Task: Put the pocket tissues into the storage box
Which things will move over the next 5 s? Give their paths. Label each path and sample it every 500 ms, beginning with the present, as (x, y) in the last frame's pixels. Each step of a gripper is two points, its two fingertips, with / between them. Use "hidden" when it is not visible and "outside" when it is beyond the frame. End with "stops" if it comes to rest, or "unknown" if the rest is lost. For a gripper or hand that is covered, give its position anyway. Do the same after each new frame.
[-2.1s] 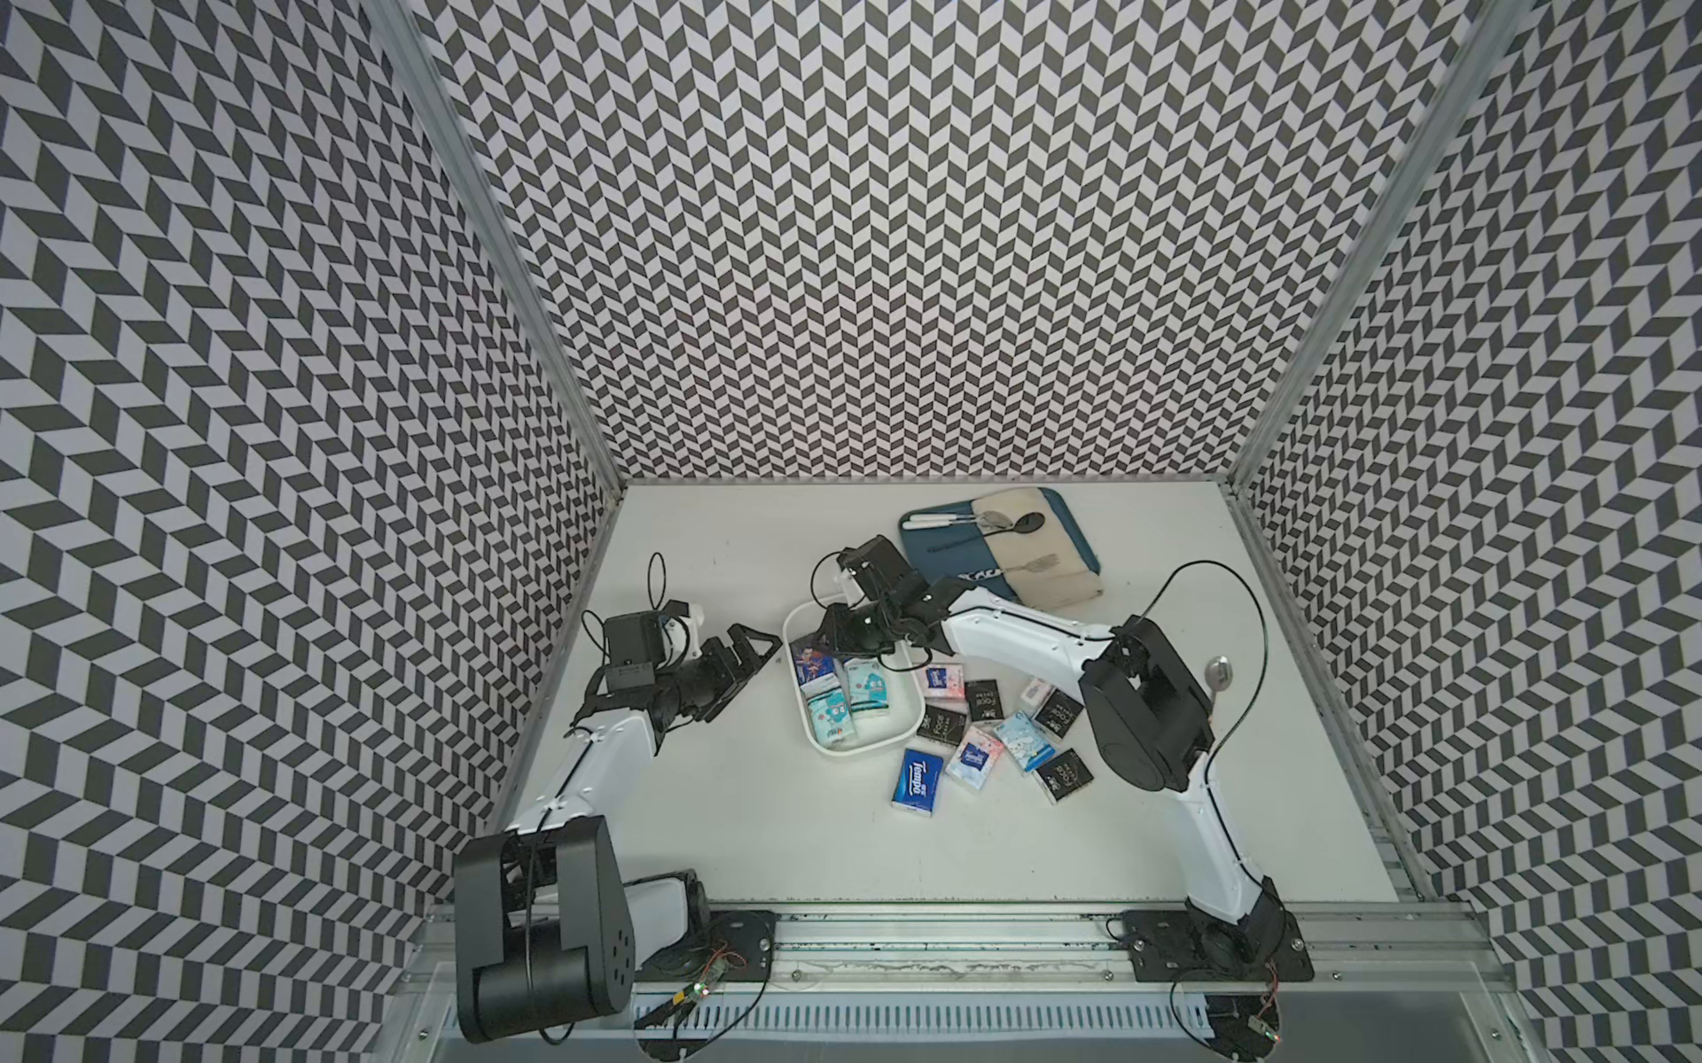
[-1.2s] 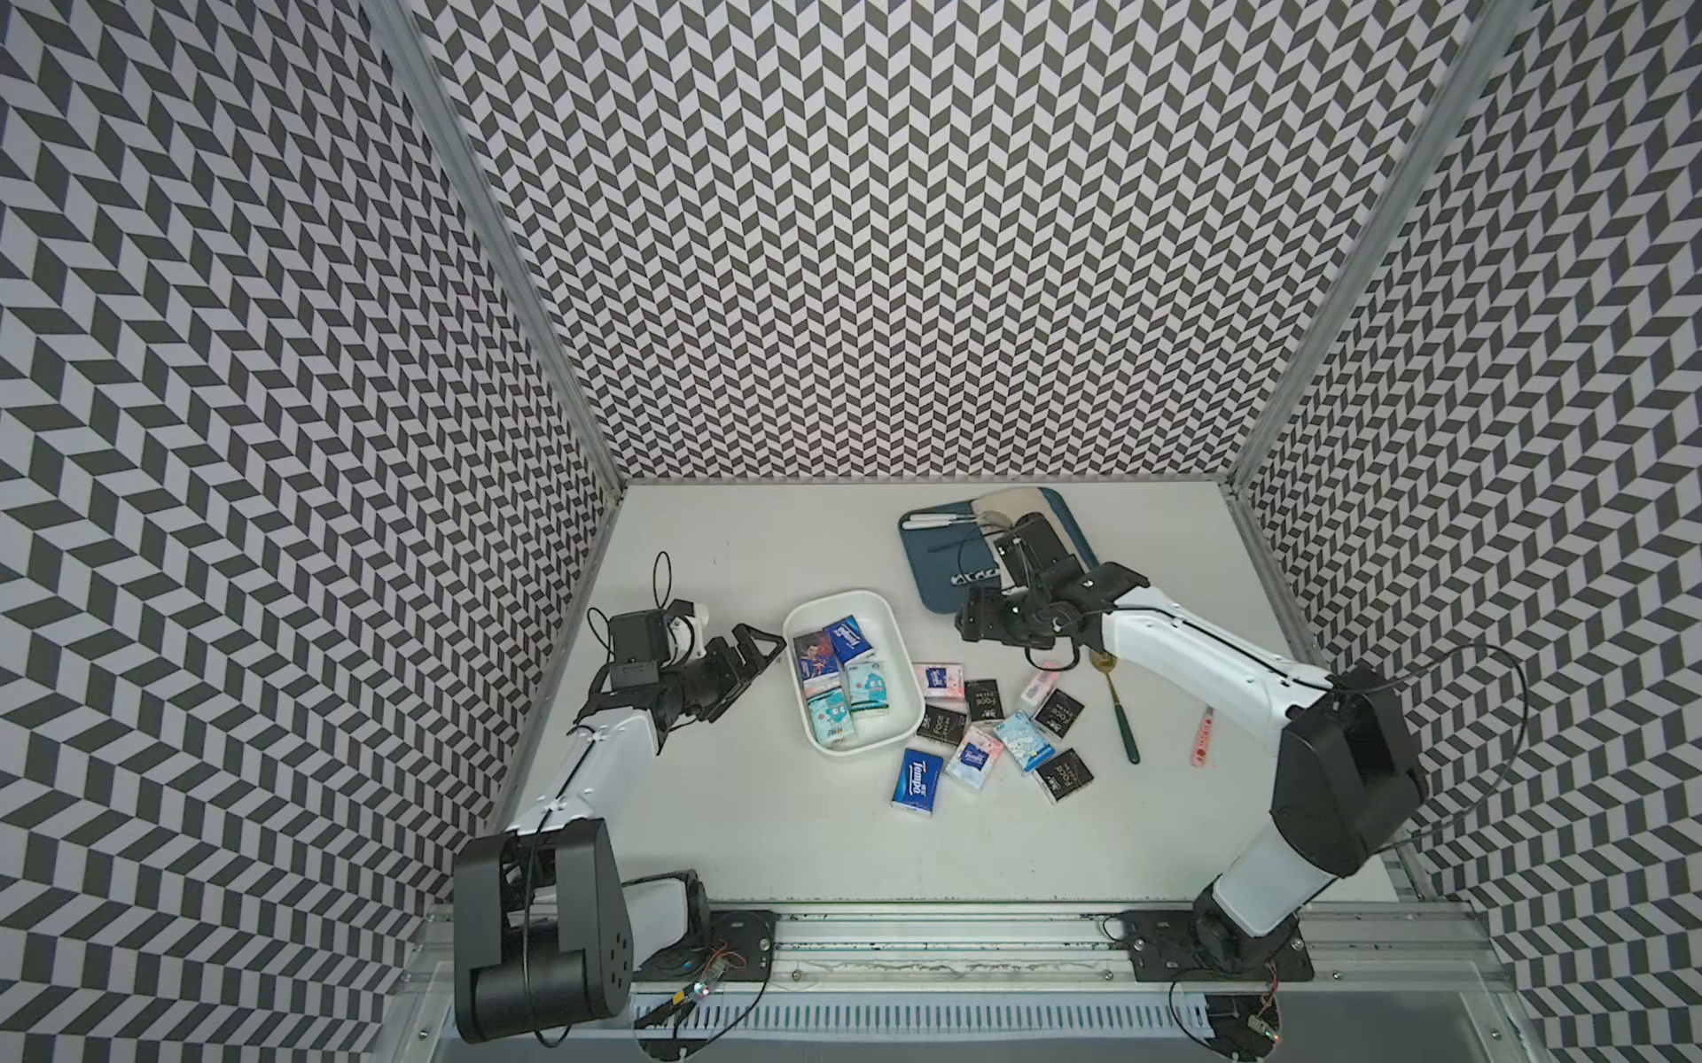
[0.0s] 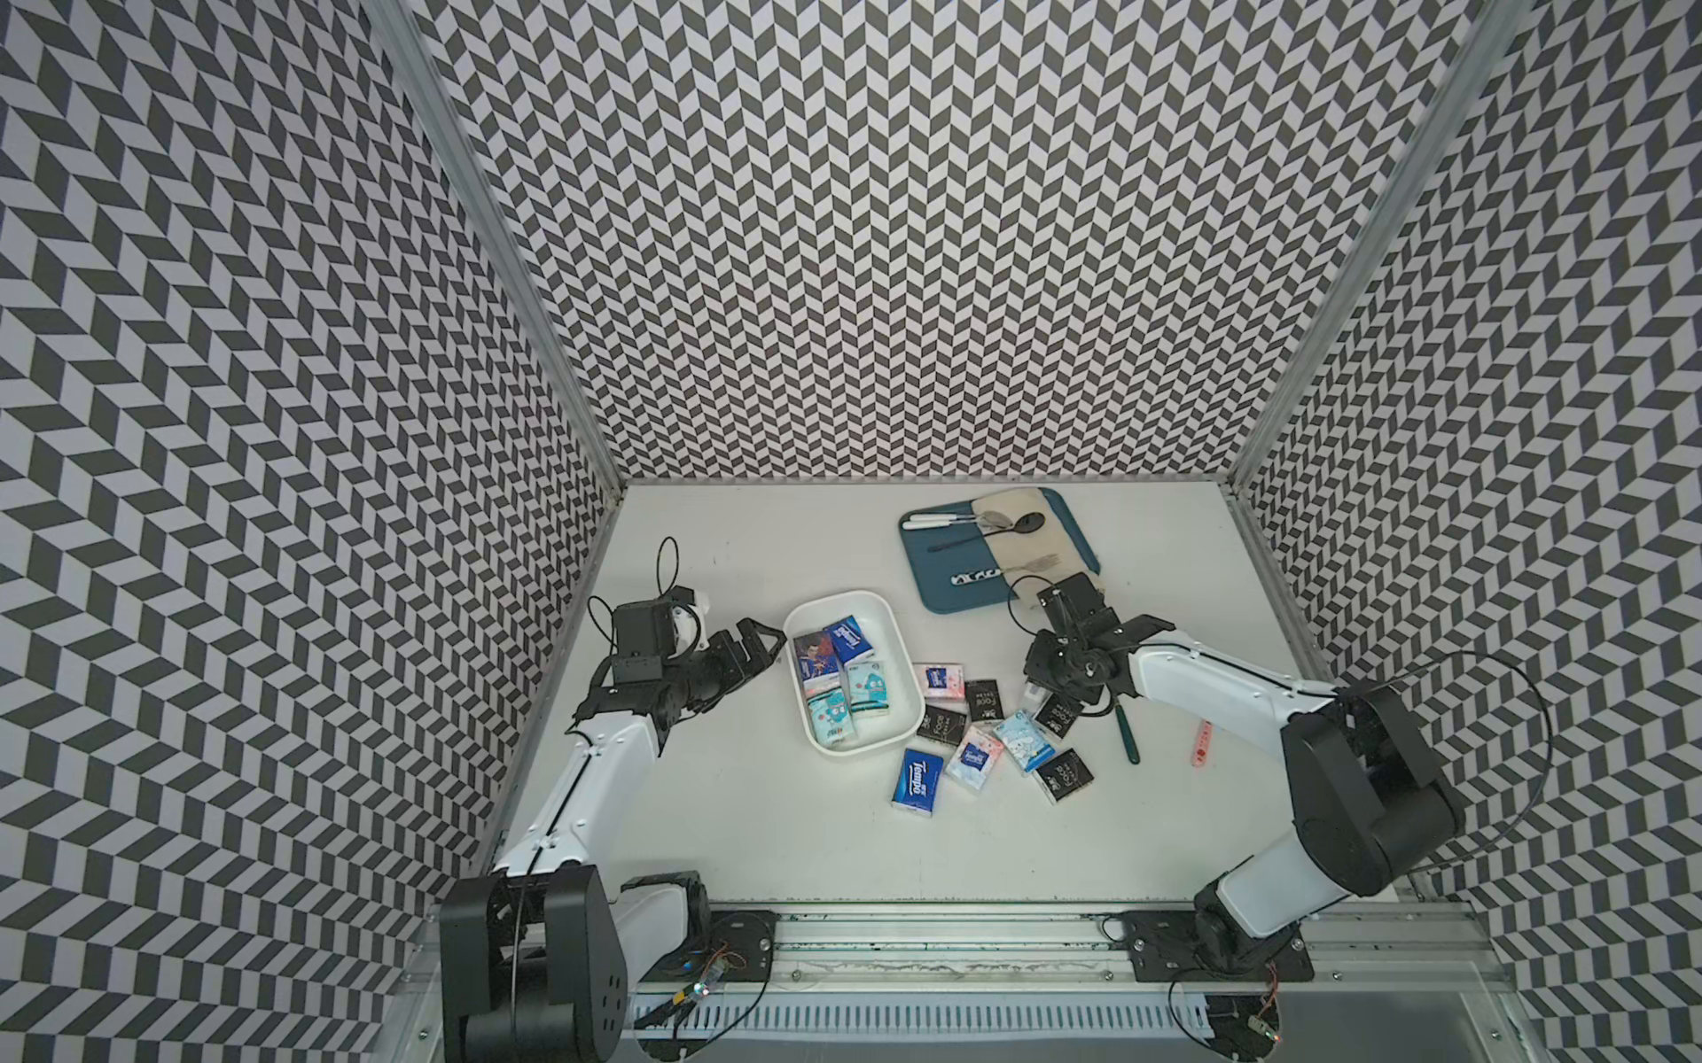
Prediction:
pink tissue pack: (1040, 688) (1034, 664) (963, 579) (876, 613) (855, 636) stops
robot's right gripper: (1034, 669)/(1051, 677) (1028, 648)/(1038, 651) (960, 572)/(968, 573) (867, 599)/(873, 600) (852, 630)/(858, 630) (842, 628)/(850, 628) (842, 617)/(866, 615) (837, 606)/(865, 604) (917, 630)/(946, 621) (946, 691)/(991, 660) (922, 692)/(962, 651)

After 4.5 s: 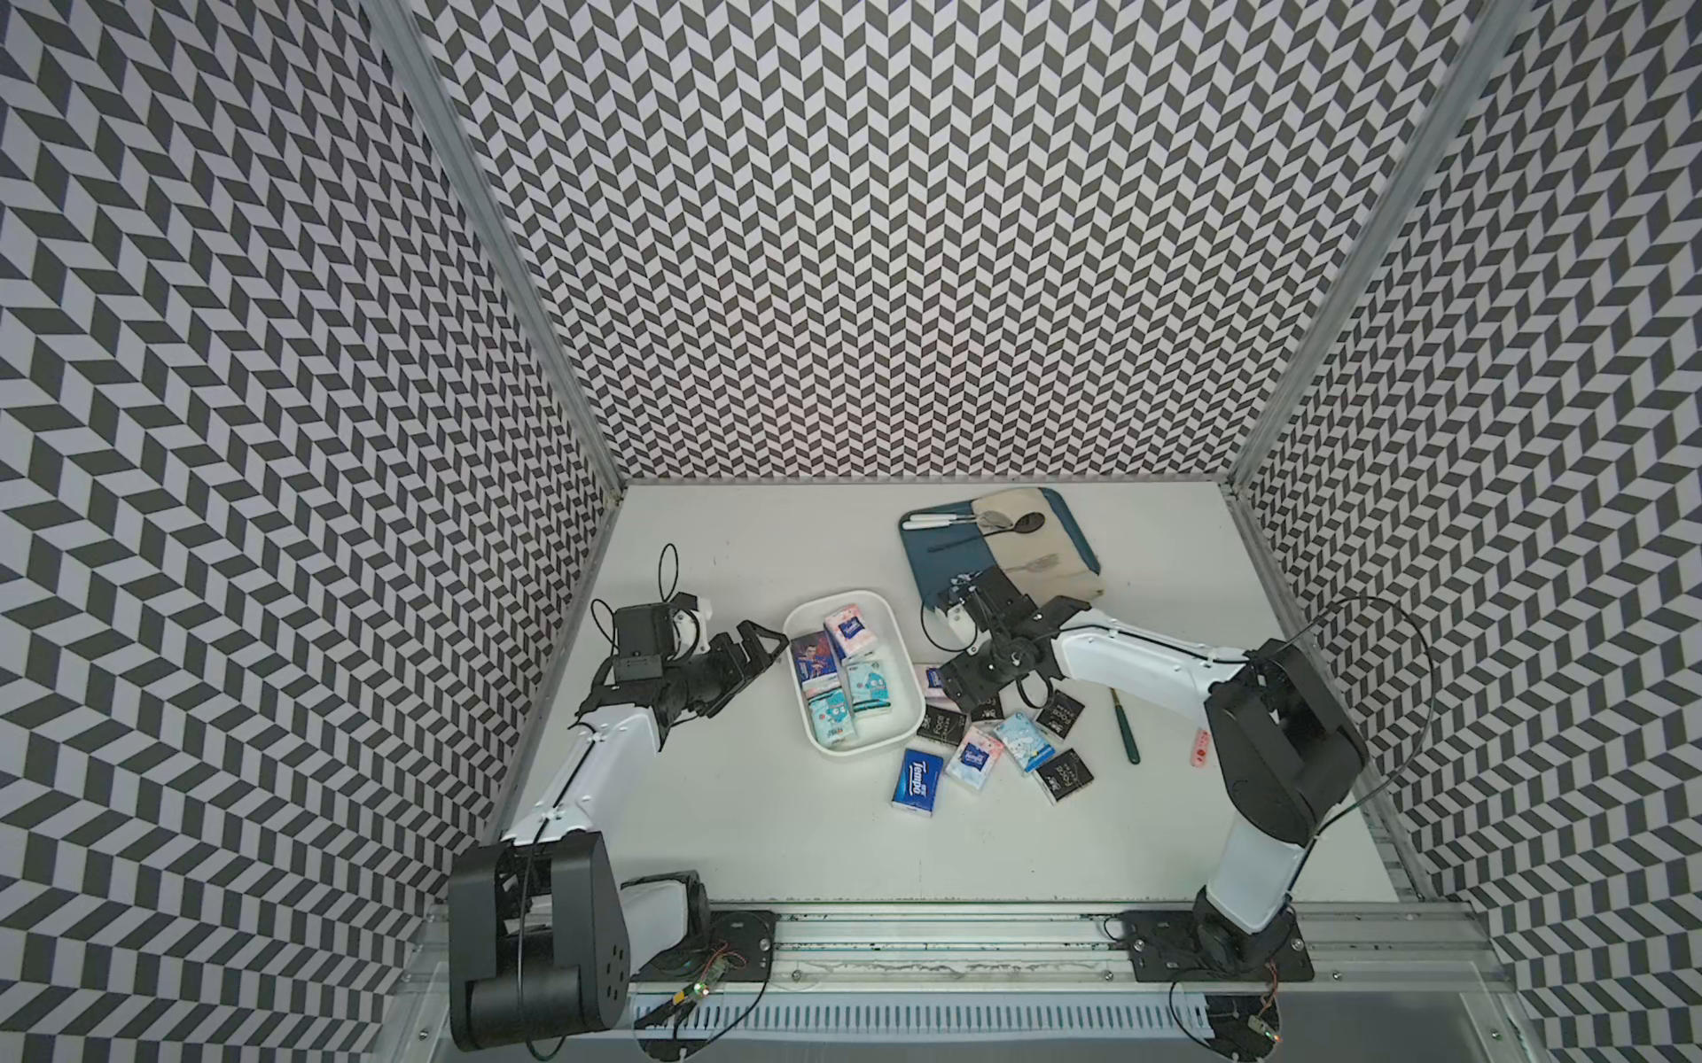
pink tissue pack: (941, 683) (942, 676) (943, 669) (946, 664) (952, 663) (957, 662) (966, 643) (964, 634) (916, 671) (876, 692) (863, 700)
robot's left gripper: (748, 676)/(787, 640) (748, 685)/(787, 648) (747, 685)/(786, 647) (747, 685)/(786, 647) (747, 684)/(786, 645) (747, 684)/(786, 646) (788, 715)/(825, 678) (823, 709)/(859, 674) (782, 687)/(816, 648) (756, 677)/(790, 639) (743, 675)/(777, 638)
robot's right gripper: (946, 691)/(991, 660) (922, 692)/(962, 651) (916, 678)/(956, 642) (948, 647)/(992, 640) (944, 641)/(995, 624) (945, 661)/(987, 637) (955, 646)/(977, 637) (952, 613)/(974, 610) (897, 653)/(918, 651) (860, 686)/(882, 682) (842, 701)/(865, 694)

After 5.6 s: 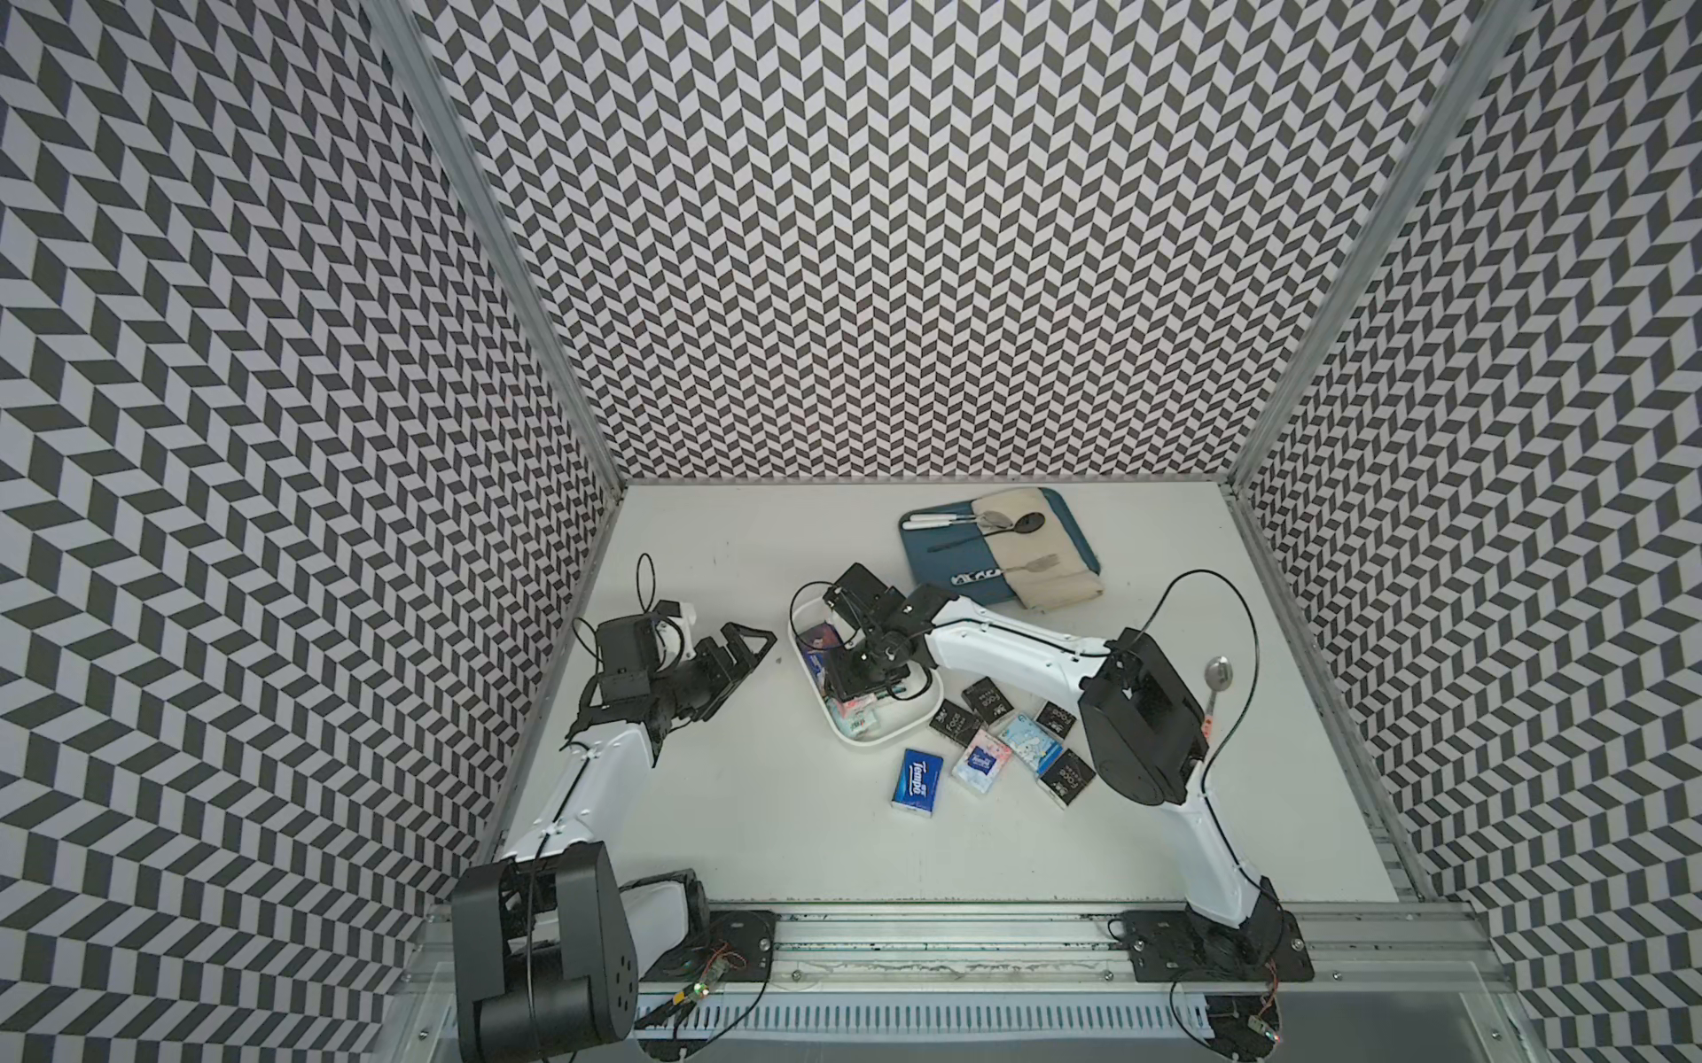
pink and white tissue pack: (981, 763) (981, 763) (981, 763) (981, 763) (981, 763) (981, 763) (981, 763) (981, 739) (948, 692) (907, 668) (888, 676)
robot's right gripper: (827, 690)/(855, 682) (820, 680)/(859, 670) (892, 662)/(939, 653) (955, 757)/(1007, 762) (957, 750)/(1010, 770) (953, 753)/(999, 774) (964, 759)/(996, 775) (967, 735)/(994, 746) (940, 680)/(964, 678) (901, 671)/(921, 663) (877, 683)/(899, 674)

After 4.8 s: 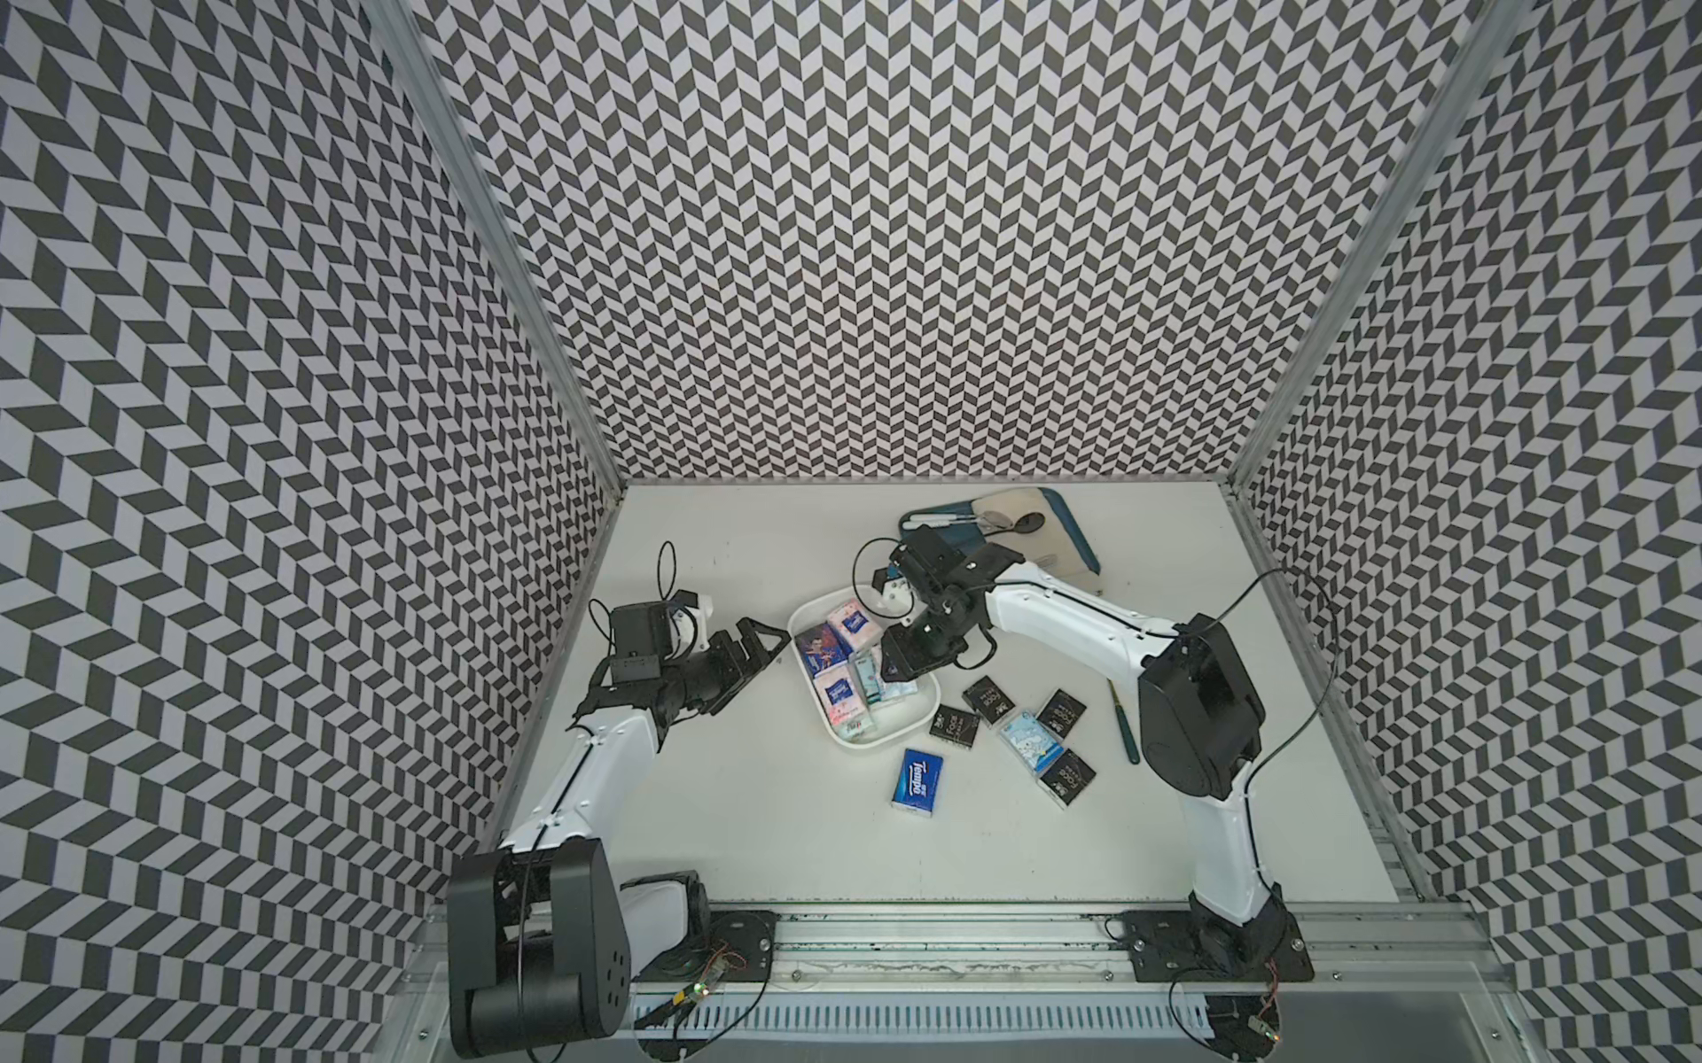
light blue tissue pack: (1032, 744) (1032, 744) (1032, 744) (1032, 744) (1032, 744) (1034, 744) (1032, 743) (991, 732) (907, 712) (872, 711) (870, 718)
robot's right gripper: (884, 677)/(905, 668) (864, 686)/(891, 674) (859, 650)/(901, 632) (957, 699)/(1007, 674) (991, 731)/(1041, 704) (992, 737)/(1037, 712) (1004, 737)/(1030, 723) (980, 706)/(1005, 700) (870, 694)/(894, 689) (844, 681)/(872, 676) (830, 689)/(870, 680)

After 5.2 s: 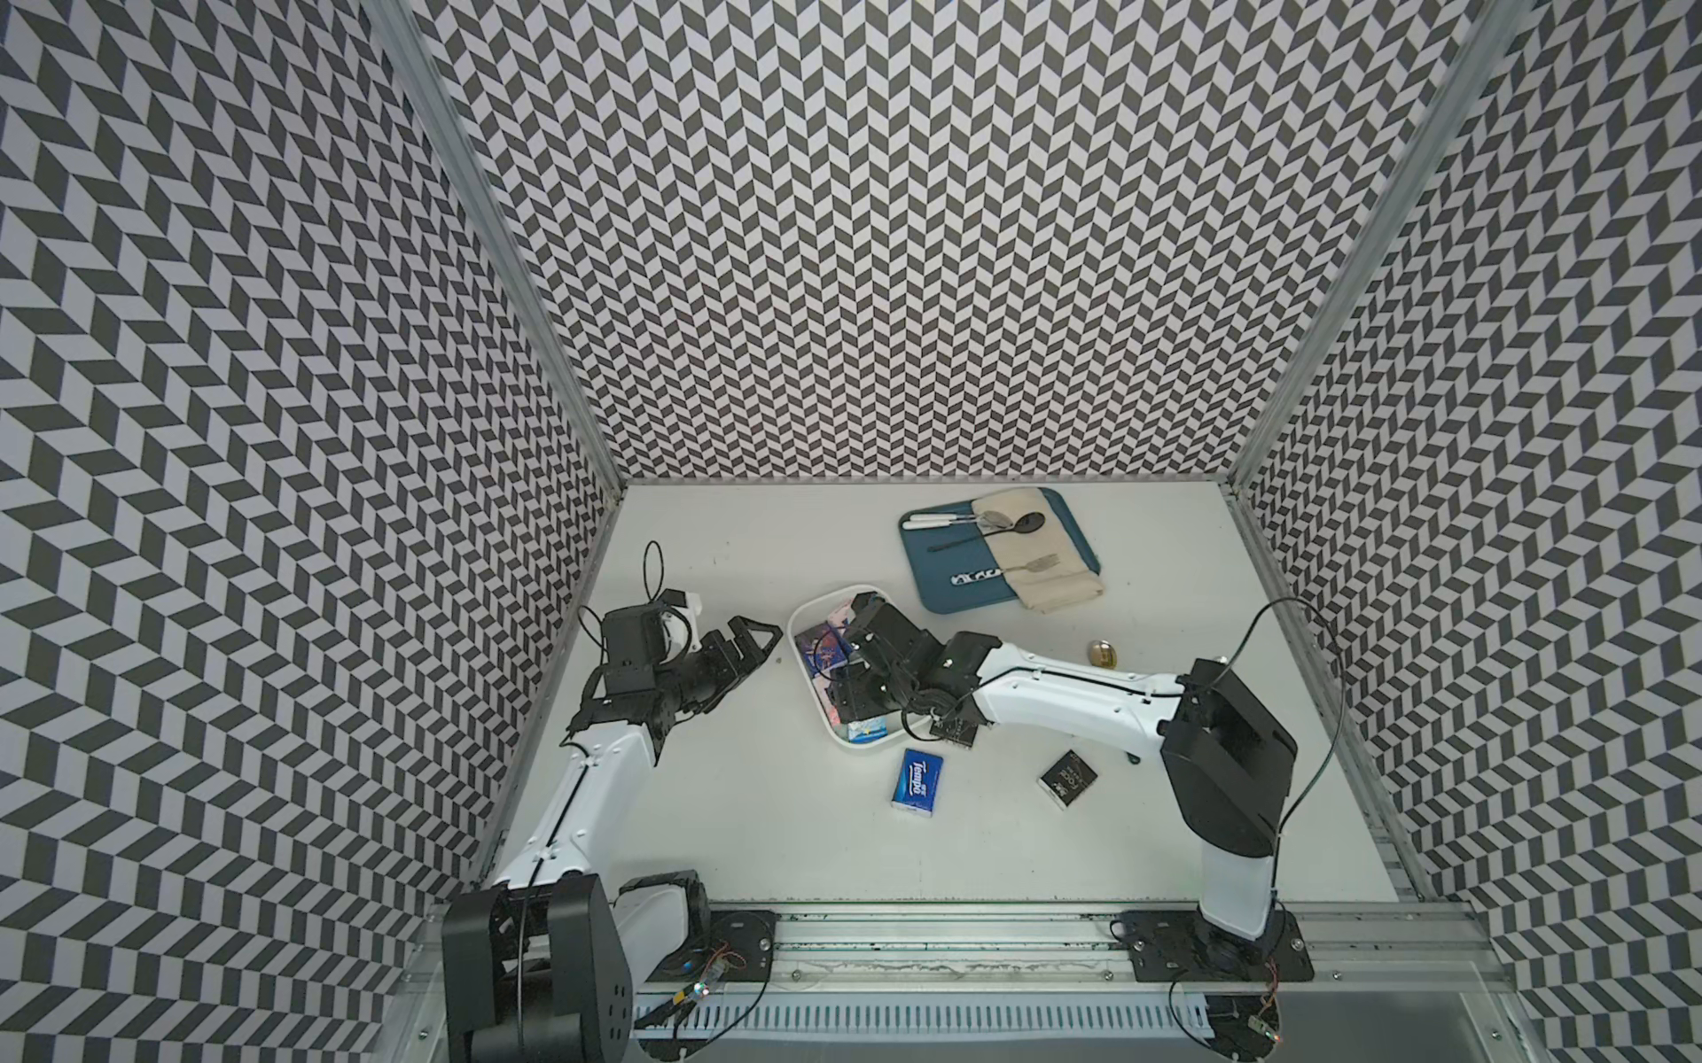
dark blue tissue pack: (918, 779) (918, 779) (918, 779) (918, 779) (918, 779) (918, 779) (925, 784) (941, 759) (943, 705) (921, 696) (902, 698)
robot's right gripper: (831, 693)/(877, 682) (852, 701)/(894, 681) (847, 744)/(885, 726) (865, 736)/(906, 714) (914, 792)/(960, 774) (894, 773)/(945, 762) (902, 769)/(941, 759) (924, 753)/(952, 740) (918, 670)/(946, 659) (907, 676)/(934, 665) (888, 675)/(914, 661)

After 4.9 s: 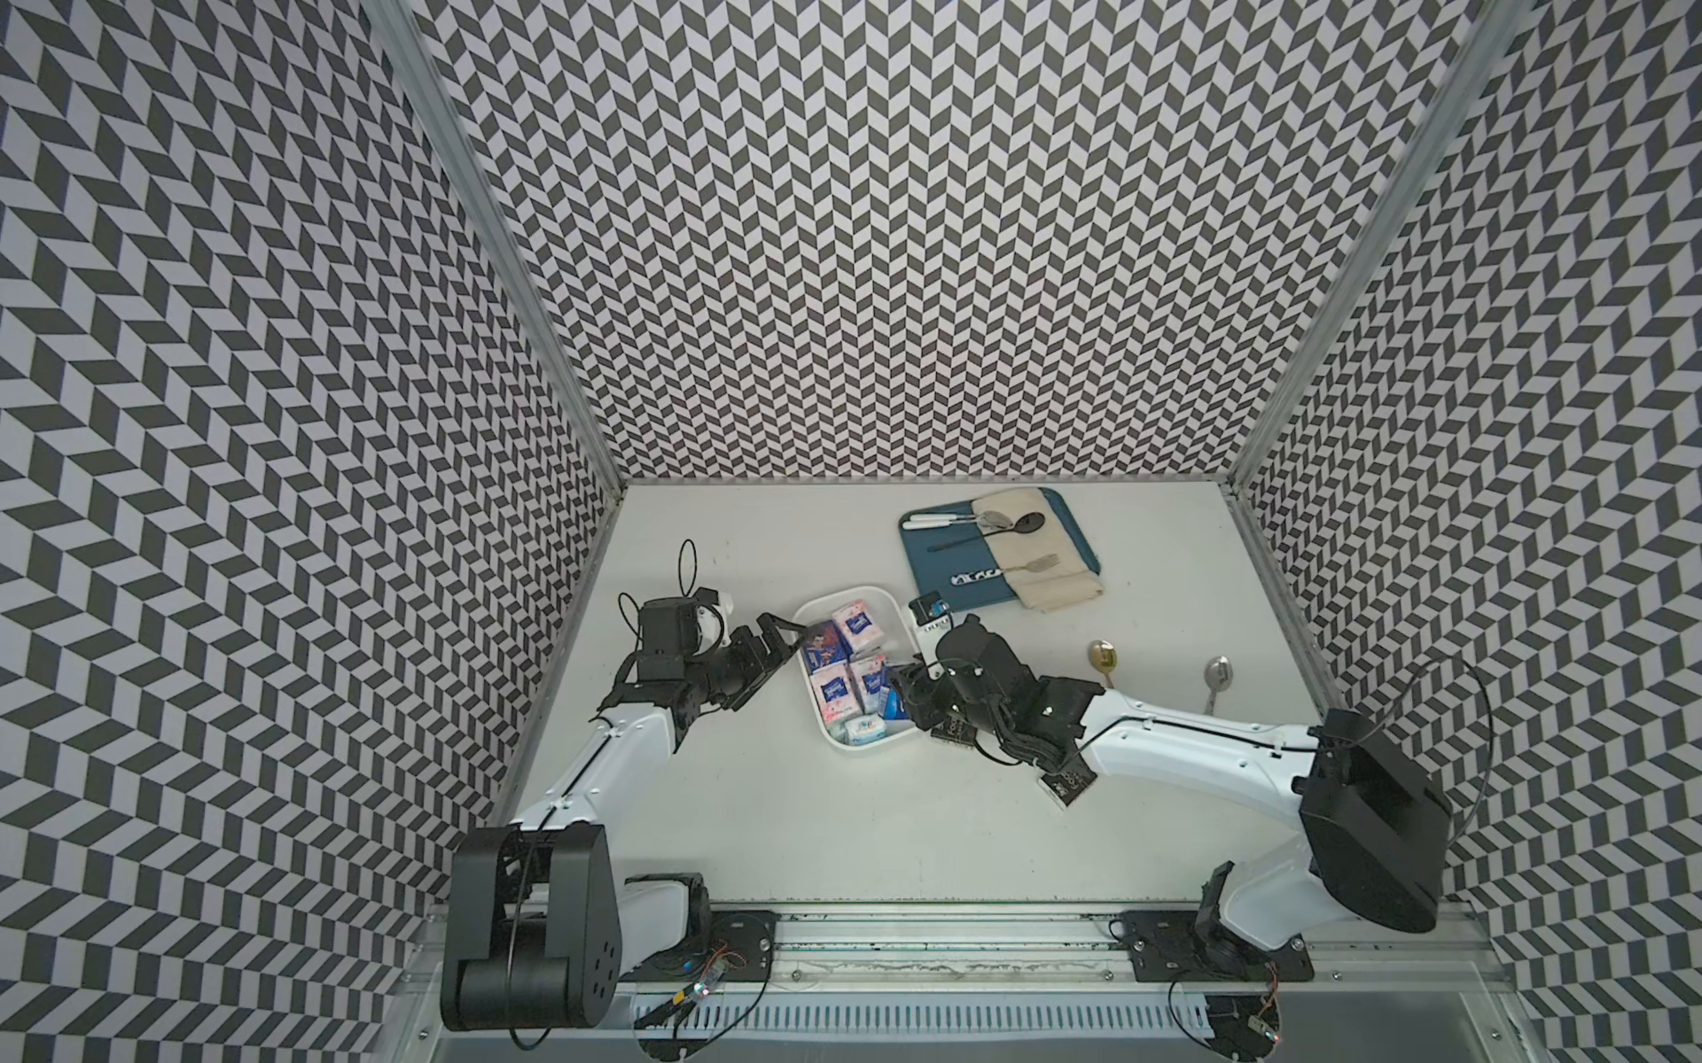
black tissue pack: hidden hidden hidden hidden hidden hidden (992, 699) (990, 697) (988, 694) (985, 673) (981, 638)
robot's right gripper: (888, 674)/(914, 660) (886, 684)/(913, 668) (888, 688)/(914, 671) (881, 687)/(910, 667) (865, 680)/(912, 647) (865, 694)/(887, 679) (886, 674)/(910, 665) (974, 672)/(1006, 660) (979, 707)/(1016, 691) (976, 700)/(1002, 690) (962, 648)/(974, 645)

